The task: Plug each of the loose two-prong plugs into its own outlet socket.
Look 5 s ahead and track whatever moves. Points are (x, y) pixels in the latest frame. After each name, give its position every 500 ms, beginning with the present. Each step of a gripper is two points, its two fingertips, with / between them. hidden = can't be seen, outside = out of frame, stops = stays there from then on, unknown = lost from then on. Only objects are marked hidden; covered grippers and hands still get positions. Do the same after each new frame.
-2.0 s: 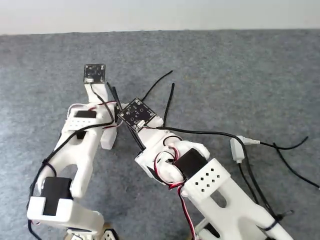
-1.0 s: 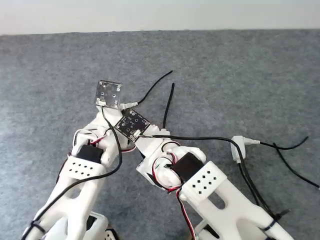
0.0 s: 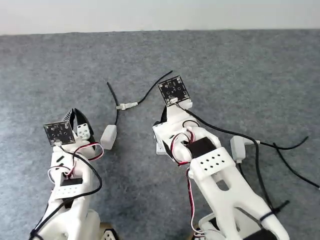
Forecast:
white outlet socket with black cord: (163, 142) (163, 142) (163, 142) (163, 142) (163, 142) (163, 142) (163, 142) (163, 142) (163, 142) (167, 143) (186, 148)
white two-prong plug with black cord: hidden hidden hidden hidden hidden hidden hidden hidden (162, 136) (167, 137) (193, 139)
left gripper: (72, 109)/(75, 109) (72, 109)/(75, 109) (72, 109)/(75, 109) (72, 110)/(76, 110) (73, 110)/(76, 110) (73, 110)/(76, 110) (73, 110)/(76, 110) (73, 111)/(78, 110) (74, 113)/(86, 110) stops
right gripper: (165, 106)/(170, 104) (165, 106)/(170, 104) (165, 107)/(170, 105) (166, 105)/(170, 103) (166, 105)/(170, 103) (162, 112)/(166, 109) (157, 120)/(162, 117) (154, 128)/(159, 125) (156, 133)/(162, 129) (162, 130)/(167, 127) (195, 127)/(201, 125)

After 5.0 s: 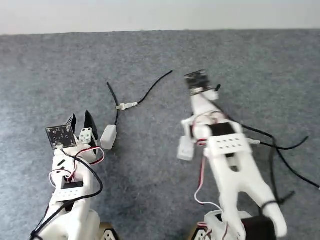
white outlet socket with black cord: (186, 148) (200, 148) (204, 148) (200, 148) (197, 147) (202, 147) (206, 147) (233, 156) (266, 166) stops
white two-prong plug with black cord: (193, 139) (208, 140) (213, 139) (206, 136) hidden hidden hidden hidden (274, 157) stops
white outlet socket with black cord: (238, 149) (238, 149) (238, 149) hidden (238, 149) (238, 149) (238, 149) (255, 151) (275, 152) stops
white two-prong plug with black cord: (251, 142) (251, 142) (251, 142) (251, 142) (251, 142) (251, 142) (251, 142) (267, 143) (286, 145) stops
left gripper: (74, 113)/(86, 110) (74, 113)/(86, 110) (74, 113)/(86, 110) (74, 114)/(85, 111) (74, 114)/(78, 113) (74, 114)/(78, 113) (74, 114)/(78, 113) (74, 114)/(78, 113) (74, 114)/(78, 113) (76, 117)/(91, 115) (78, 120)/(100, 117)
right gripper: (195, 127)/(201, 125) (241, 125)/(247, 126) (256, 120)/(261, 121) (200, 106)/(204, 105) (152, 151)/(155, 148) (174, 146)/(178, 143) (196, 140)/(200, 138) (249, 140)/(253, 140) (310, 142)/(314, 145) outside outside

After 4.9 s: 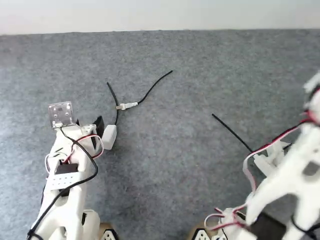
white outlet socket with black cord: (109, 136) (109, 136) (111, 137) (128, 133) (139, 130) (138, 129) (139, 129) (139, 131) (138, 133) (138, 134) (140, 138)
left gripper: (78, 119)/(101, 116) (80, 126)/(99, 122) (95, 132)/(110, 128) (111, 135)/(126, 131) (123, 135)/(138, 132) (131, 132)/(147, 128) (133, 130)/(148, 125) (128, 136)/(143, 132) (121, 133)/(135, 126) (122, 132)/(139, 121) (130, 135)/(146, 126)
right gripper: outside (246, 109)/(251, 109) (215, 123)/(219, 122) (211, 126)/(215, 125) (213, 127)/(217, 125) (213, 127)/(217, 125) stops

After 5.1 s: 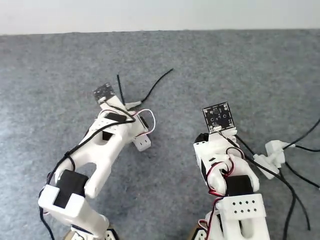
white outlet socket with black cord: (140, 139) (152, 146) (164, 154) (166, 160) (159, 163) (156, 161) (153, 160) (151, 158) (149, 156) (146, 153) (147, 149)
white two-prong plug with black cord: (131, 106) (143, 105) (154, 105) (158, 105) stops
left gripper: (132, 136)/(147, 127) (144, 142)/(160, 137) (157, 148)/(173, 147) (159, 153)/(176, 154) (152, 156)/(170, 158) (149, 153)/(167, 156) (148, 153)/(167, 159) (146, 153)/(167, 161) (143, 155)/(162, 165) (138, 158)/(155, 170) (140, 157)/(156, 166)

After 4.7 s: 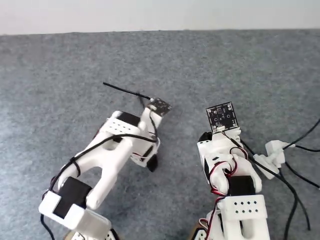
white outlet socket with black cord: (146, 152) (149, 147) (152, 141) (150, 135) (149, 133) (149, 133) (149, 133) (149, 134) (153, 138) (161, 142) (160, 141)
left gripper: (136, 160)/(153, 172) (143, 156)/(159, 163) (151, 152)/(165, 155) (145, 142)/(160, 142) (131, 134)/(140, 142) (127, 131)/(132, 146) (132, 130)/(138, 146) (137, 130)/(145, 144) (146, 134)/(155, 146) (154, 142)/(169, 145) (152, 142)/(168, 145)

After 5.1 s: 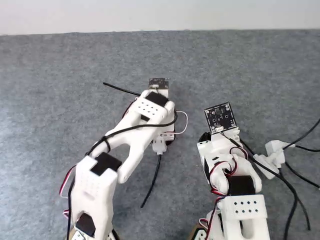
white outlet socket with black cord: (160, 140) (159, 140) (162, 136) (161, 136) (163, 140) (163, 140) (164, 139) (165, 137) (165, 135) (163, 135) (161, 134)
left gripper: (152, 142)/(167, 145) (151, 141)/(166, 145) (154, 137)/(169, 142) (153, 137)/(168, 142) (153, 135)/(187, 146) (141, 146)/(173, 162) (147, 146)/(176, 156) (154, 145)/(179, 150) (156, 145)/(179, 145) (139, 143)/(162, 143) (122, 141)/(146, 141)

